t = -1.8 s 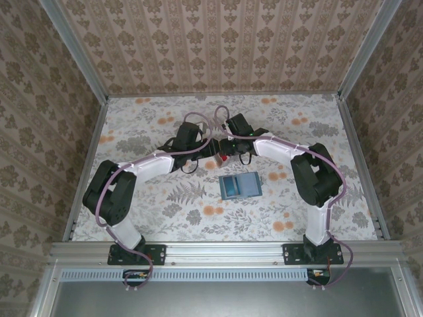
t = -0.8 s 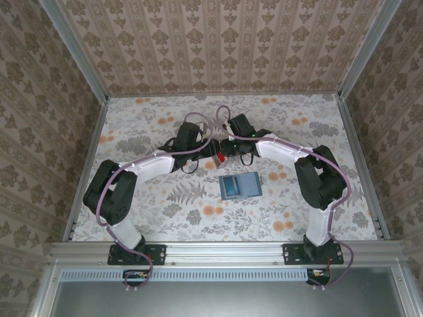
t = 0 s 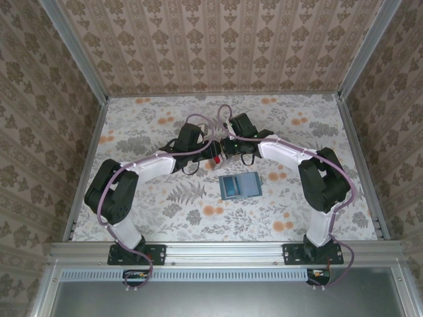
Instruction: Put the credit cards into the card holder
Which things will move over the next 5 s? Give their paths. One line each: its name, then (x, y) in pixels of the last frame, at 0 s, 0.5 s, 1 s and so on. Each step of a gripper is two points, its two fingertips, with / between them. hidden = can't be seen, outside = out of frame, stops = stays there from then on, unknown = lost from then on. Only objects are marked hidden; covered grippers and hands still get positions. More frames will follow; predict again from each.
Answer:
blue credit card: (222, 151) (223, 147) (229, 136) (245, 169) (257, 197) (261, 204) (261, 194) (257, 180) (255, 171) (257, 169) (259, 178)
clear stand with cards: (223, 153) (223, 153) (221, 146) (223, 142) stops
robot's left gripper: (212, 150)/(219, 148) (212, 150)/(219, 149) (222, 164)/(228, 165) (227, 163)/(233, 164) (224, 154)/(230, 153) (231, 162)/(238, 164) (222, 172)/(229, 173) (223, 190)/(230, 192) (227, 195)/(233, 197) (216, 173)/(223, 174) (223, 166)/(230, 168)
robot's right gripper: (224, 148)/(226, 147) (226, 144)/(227, 144) (232, 136)/(233, 135) (254, 158)/(255, 158) (260, 200)/(261, 200) (263, 206)/(264, 206) (266, 193)/(266, 193) (260, 179)/(260, 179) (252, 173)/(252, 173) (263, 161)/(263, 161) (261, 181)/(262, 181)

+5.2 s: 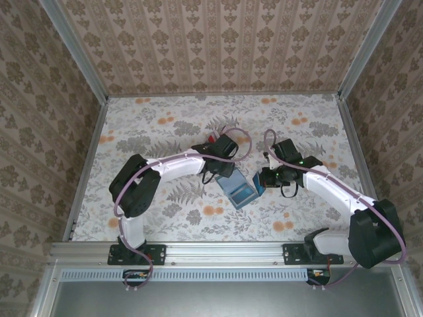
blue credit card: (259, 184) (249, 196) (236, 211) (244, 192) (240, 183) (237, 182) (235, 183) (233, 183) stops
robot's left gripper: (221, 167)/(228, 169) (224, 170)/(224, 170) (208, 182)/(208, 182) (203, 192)/(208, 193) (207, 168)/(215, 169) (216, 178)/(217, 178) (213, 187)/(213, 187) stops
robot's right gripper: (260, 182)/(261, 182) (251, 192)/(251, 192) (237, 207)/(238, 207) (246, 189)/(246, 189) (243, 182)/(243, 182) (242, 179)/(242, 179) (239, 180)/(240, 180) (238, 180)/(238, 180) (237, 179)/(237, 179) (233, 181)/(233, 181) (229, 183)/(231, 183)

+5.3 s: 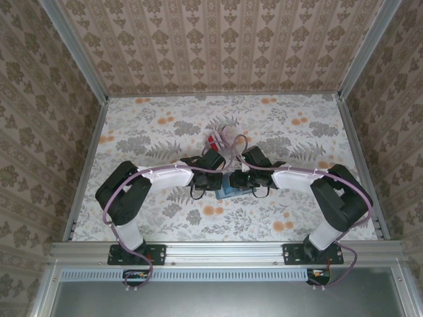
blue credit card: (229, 184) (228, 184) (228, 184) (227, 184) (224, 185) (221, 185) (219, 185) (218, 184) (216, 183) stops
robot's left gripper: (214, 186)/(214, 186) (214, 186)/(214, 186) (214, 185)/(214, 185) (214, 185)/(214, 185) (213, 185)/(213, 185) (205, 184)/(209, 184) (191, 181)/(199, 179) (199, 189)/(203, 188) (202, 183)/(203, 183) stops
robot's right gripper: (231, 183)/(235, 183) (235, 183)/(236, 183) (231, 183)/(232, 183) (230, 183)/(235, 183) (224, 189)/(232, 186) (220, 186)/(229, 183) (221, 188)/(230, 185) (221, 188)/(229, 185) (216, 185)/(227, 182) (211, 186)/(225, 182) (211, 185)/(225, 182)

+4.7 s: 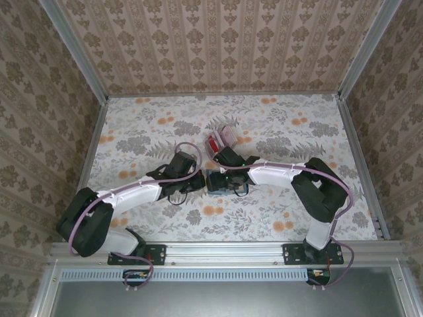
robot's left gripper: (203, 182)/(203, 182) (203, 182)/(203, 182) (203, 182)/(203, 182) (202, 181)/(202, 181) (200, 182)/(200, 182) (196, 184)/(196, 184) (196, 184)/(196, 184) (195, 188)/(196, 188) (189, 172)/(197, 170) (207, 161)/(213, 160) (215, 167)/(219, 165)
robot's right gripper: (210, 186)/(225, 182) (212, 185)/(225, 182) (211, 184)/(225, 181) (210, 183)/(224, 180) (212, 183)/(223, 180) (216, 180)/(225, 179) (218, 178)/(225, 179) stops

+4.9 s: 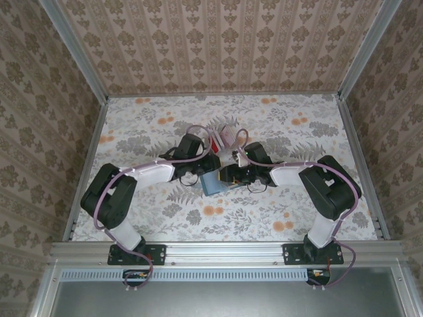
blue credit card: hidden (220, 179) (221, 178) (223, 178) (230, 177) stops
robot's left gripper: (215, 166)/(219, 164) (210, 174)/(213, 173) (213, 173)/(215, 172) (215, 170)/(218, 169) (225, 169)/(228, 168) (228, 168)/(231, 167) (224, 171)/(227, 170) (224, 170)/(227, 169) (222, 169)/(225, 168) (224, 169)/(227, 167) (226, 167)/(229, 166)
robot's right gripper: (219, 178)/(226, 179) (220, 177)/(227, 179) (220, 177)/(227, 179) (236, 174)/(243, 176) (235, 177)/(241, 177) (234, 177)/(241, 177) (235, 176)/(244, 176) (234, 174)/(236, 175) (225, 179)/(227, 179) (225, 177)/(226, 178) (228, 175)/(232, 177)

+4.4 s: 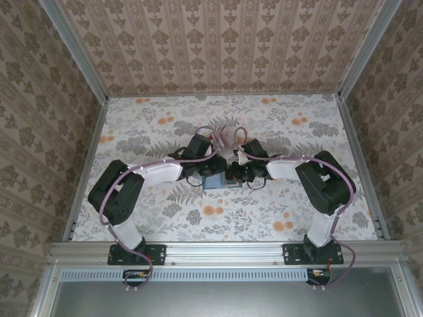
robot's left gripper: (223, 169)/(227, 168) (225, 168)/(228, 166) (225, 168)/(229, 167) (236, 173)/(242, 171) (223, 162)/(230, 159) (204, 150)/(211, 147) stops
robot's right gripper: (225, 178)/(227, 178) (226, 176)/(230, 177) (234, 169)/(238, 171) (252, 171)/(257, 173) (246, 162)/(251, 163) (226, 147)/(233, 147) (215, 141)/(224, 140) (213, 141)/(222, 140) stops

